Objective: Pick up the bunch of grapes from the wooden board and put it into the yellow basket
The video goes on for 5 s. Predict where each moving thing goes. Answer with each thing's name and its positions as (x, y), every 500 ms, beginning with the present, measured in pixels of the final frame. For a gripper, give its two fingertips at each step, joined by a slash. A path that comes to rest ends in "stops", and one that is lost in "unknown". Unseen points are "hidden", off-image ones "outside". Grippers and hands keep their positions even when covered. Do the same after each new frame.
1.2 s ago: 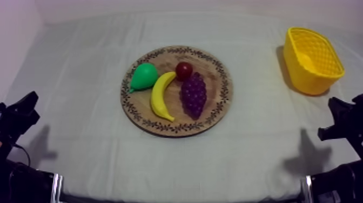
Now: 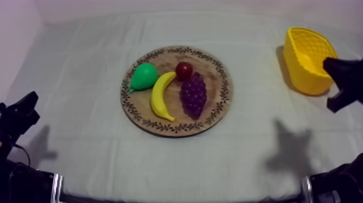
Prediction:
purple bunch of grapes: (193, 95) (193, 95) (193, 95) (193, 95) (193, 95) (193, 95) (194, 95) (196, 95) (207, 76) (256, 38) (318, 7)
robot's right gripper: (329, 66)/(329, 66) (301, 17)/(301, 17) outside (207, 3)/(207, 3) (189, 29)/(211, 24) (180, 58)/(222, 44) (182, 93)/(218, 80) (182, 101)/(210, 90) (188, 88)/(211, 78) (239, 31)/(263, 25) (308, 1)/outside

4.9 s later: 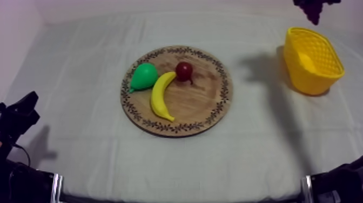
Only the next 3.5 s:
purple bunch of grapes: (311, 4) (324, 28) (315, 55) (309, 65) stops
robot's right gripper: outside (320, 25)/(339, 24) (306, 55)/(324, 53) (303, 50)/(330, 48) (324, 34)/(350, 32) (343, 61)/(362, 57) (344, 93)/(348, 93) (335, 98)/(336, 98)

